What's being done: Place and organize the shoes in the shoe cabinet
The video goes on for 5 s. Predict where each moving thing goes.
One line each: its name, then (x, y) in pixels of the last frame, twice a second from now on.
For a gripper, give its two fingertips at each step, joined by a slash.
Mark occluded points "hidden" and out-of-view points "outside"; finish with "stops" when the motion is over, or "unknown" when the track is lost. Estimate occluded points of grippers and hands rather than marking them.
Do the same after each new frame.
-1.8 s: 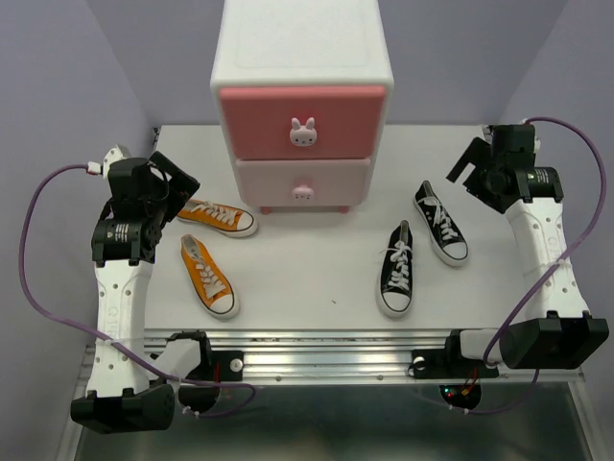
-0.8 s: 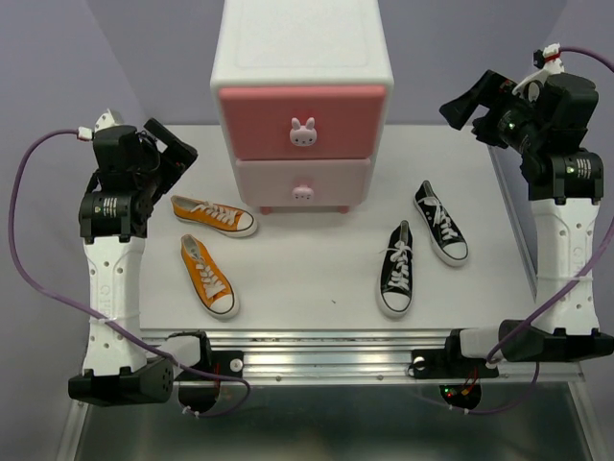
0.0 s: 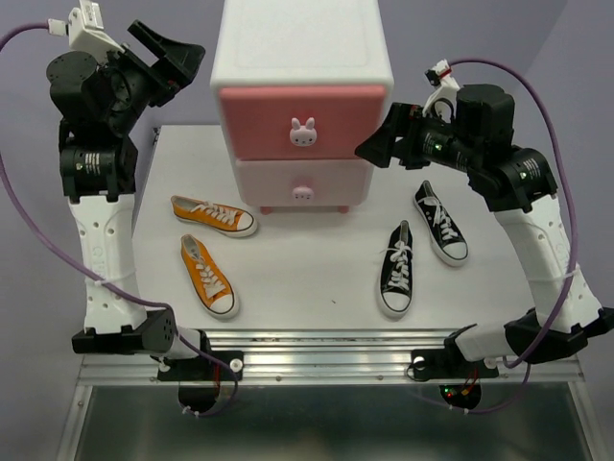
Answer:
dark pink drawer with bunny knob: (302, 122) (302, 122) (302, 122) (302, 122) (302, 122) (302, 122) (302, 122) (304, 124) (304, 137) (301, 159) (301, 177)
robot's left gripper: (176, 66)/(203, 45) (202, 67)/(228, 50) (217, 74)/(244, 60) stops
robot's right gripper: (355, 149)/(384, 148) (320, 163)/(350, 158) (299, 151)/(335, 149) (285, 128)/(327, 134) (281, 125)/(323, 132) (280, 125)/(321, 131) (286, 124)/(319, 129) (290, 128)/(315, 130) (295, 161)/(320, 160) (281, 217)/(307, 215) (286, 259)/(311, 258)

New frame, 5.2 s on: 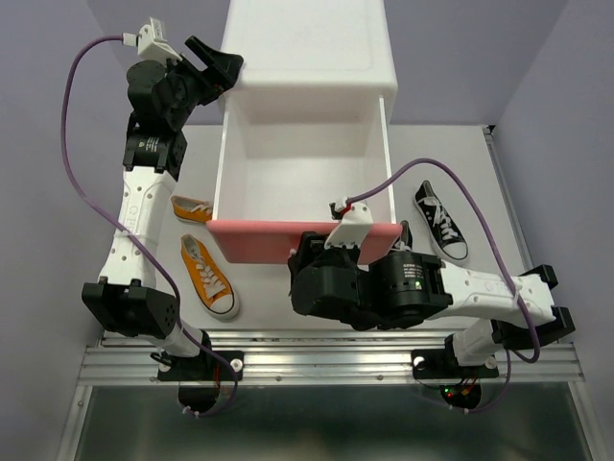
robot's right gripper: (291, 263)/(317, 262) (295, 270)/(330, 267) (304, 297)/(345, 290) (325, 289)/(364, 280) (342, 233)/(369, 223) (365, 142)/(415, 150) (382, 72)/(441, 87) (368, 46)/(421, 40) (423, 51)/(464, 56) (422, 138)/(454, 151) (406, 221)/(436, 236)

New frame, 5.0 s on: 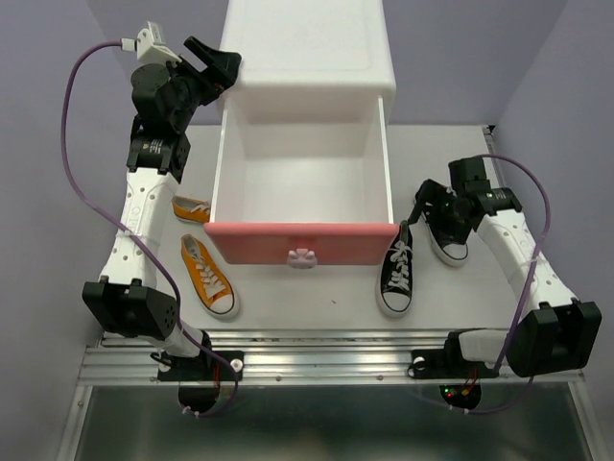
black sneaker: (396, 271) (396, 271) (396, 271) (408, 216) (446, 104) (442, 37) (390, 18) (324, 30) (256, 102) (253, 152) (264, 167)
robot's right gripper: (406, 221)/(436, 236) (385, 244)/(415, 252) (401, 259)/(407, 261) (412, 206)/(414, 206) (464, 93)/(467, 94) (463, 9)/(465, 10) outside outside (262, 91)/(263, 91) (256, 148)/(258, 148) (271, 163)/(274, 163)

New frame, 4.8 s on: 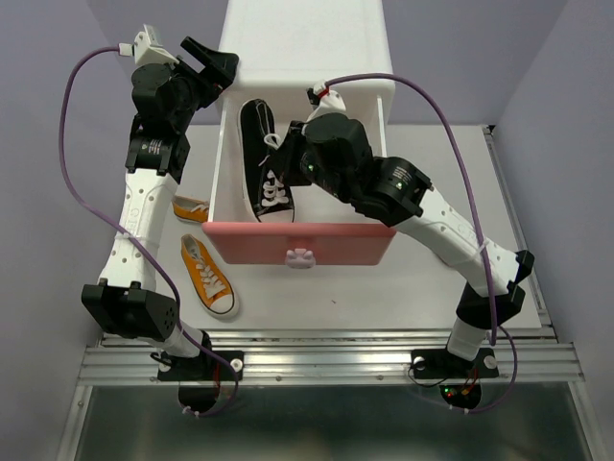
black sneaker: (441, 225) (441, 225) (441, 225) (441, 225) (441, 225) (441, 225) (441, 225) (441, 225) (442, 224) (445, 200) (467, 86)
robot's right gripper: (269, 157)/(272, 157) (268, 163)/(271, 163) (269, 167)/(272, 167) (259, 163)/(273, 166) (241, 141)/(282, 144) (316, 40)/(363, 48) (467, 58)/(505, 77) (438, 195)/(471, 194) (430, 212)/(459, 210) (441, 208)/(442, 208) (494, 51)/(495, 52)

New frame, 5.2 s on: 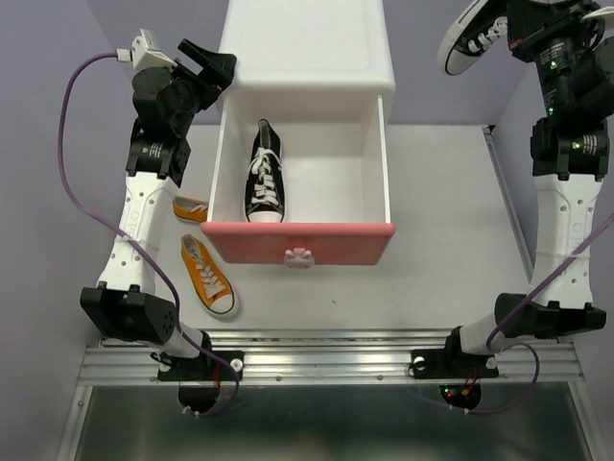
black sneaker: (480, 27) (430, 0) (340, 22) (287, 84) (284, 139) (292, 163) (303, 164) (309, 163) stops
robot's right gripper: outside outside outside (282, 80)/(283, 81) (286, 137)/(287, 136) (291, 159)/(293, 158) (308, 151)/(310, 150) (305, 154)/(307, 154) (311, 152)/(313, 152) (307, 156)/(309, 156) (307, 158)/(309, 158)

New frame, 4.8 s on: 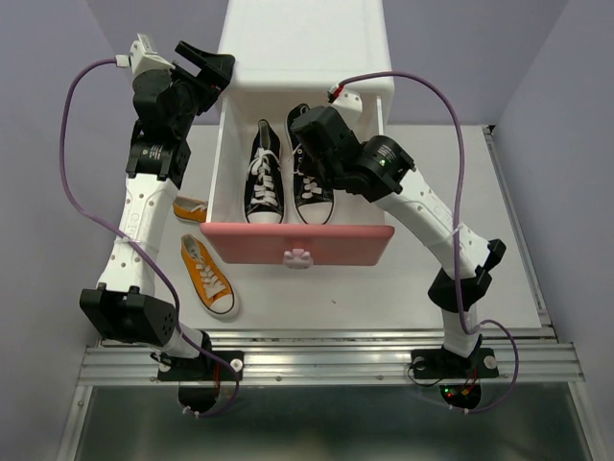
robot's right gripper: (307, 157)/(309, 157) (305, 158)/(307, 158) (300, 160)/(305, 160) (288, 158)/(308, 160) (284, 143)/(325, 145) (281, 132)/(321, 131) (264, 131)/(299, 115) (219, 266)/(232, 222) (245, 341)/(255, 293) (270, 317)/(290, 274) (251, 271)/(278, 232)

